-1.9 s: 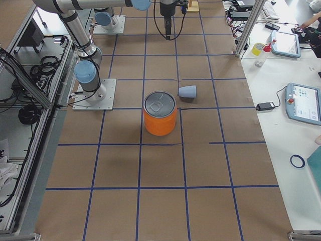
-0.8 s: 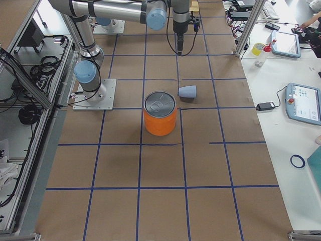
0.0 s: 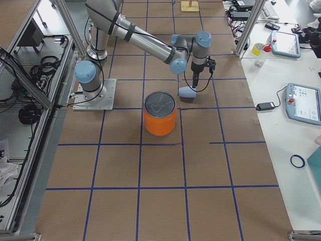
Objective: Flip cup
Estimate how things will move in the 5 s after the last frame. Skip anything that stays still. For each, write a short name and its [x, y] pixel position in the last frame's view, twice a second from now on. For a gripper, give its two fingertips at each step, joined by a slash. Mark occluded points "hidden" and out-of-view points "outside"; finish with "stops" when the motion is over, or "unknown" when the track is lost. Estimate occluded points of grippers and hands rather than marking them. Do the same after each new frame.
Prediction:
light blue cup: [188, 92] [187, 91] [187, 91] [186, 90] [186, 90] [186, 90] [185, 90] [184, 89] [184, 89] [184, 89] [184, 82]
robot's right gripper: [195, 78]/[194, 88] [193, 83]/[193, 93] [192, 86]/[194, 96] [193, 85]/[195, 95] [191, 79]/[197, 89] [186, 77]/[193, 86] [183, 80]/[191, 88] [184, 82]/[193, 90] [184, 83]/[192, 91] stops

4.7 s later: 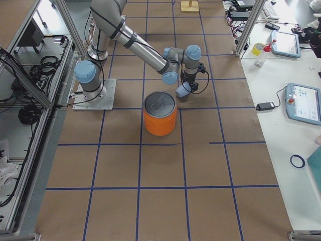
light blue cup: [184, 89] [184, 77] [184, 65] [181, 54] [178, 47] stops
robot's right gripper: [184, 84]/[192, 93] [188, 81]/[195, 89] [192, 65]/[197, 73] [186, 50]/[190, 58] [177, 43]/[184, 48] [173, 41]/[183, 43] [173, 45]/[183, 45] [173, 45]/[182, 45] [173, 45]/[182, 45] [172, 45]/[183, 44] [174, 38]/[185, 38]

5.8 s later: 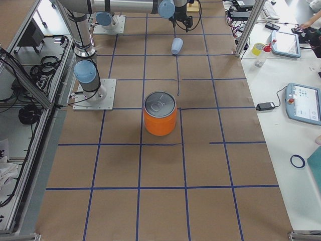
light blue cup: [177, 46] [177, 46] [177, 46] [177, 46] [176, 46] [179, 42] [183, 37] [190, 26] [197, 14] [195, 16] [193, 18]
robot's left gripper: [178, 4]/[180, 9] [183, 22]/[184, 24] [180, 37]/[182, 39] [178, 42]/[180, 43] [177, 45]/[178, 46] [180, 44]/[181, 45] [185, 38]/[185, 38] [192, 25]/[192, 26] [197, 18]/[197, 18] [193, 19]/[193, 20] [193, 20]/[193, 21]
robot's right gripper: [175, 27]/[186, 32] [176, 27]/[185, 35] [176, 25]/[181, 35] [175, 24]/[177, 34] [175, 25]/[176, 36] [174, 26]/[175, 36] stops

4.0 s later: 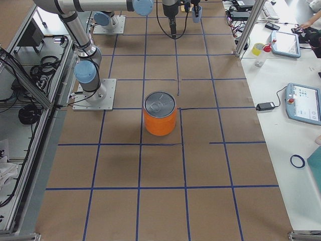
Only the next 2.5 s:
light blue cup: [197, 14] [195, 16] [193, 18] stops
robot's left gripper: [197, 18]/[197, 18] [193, 19]/[193, 19] [193, 20]/[193, 21] [191, 15]/[192, 20] outside/[187, 6] outside

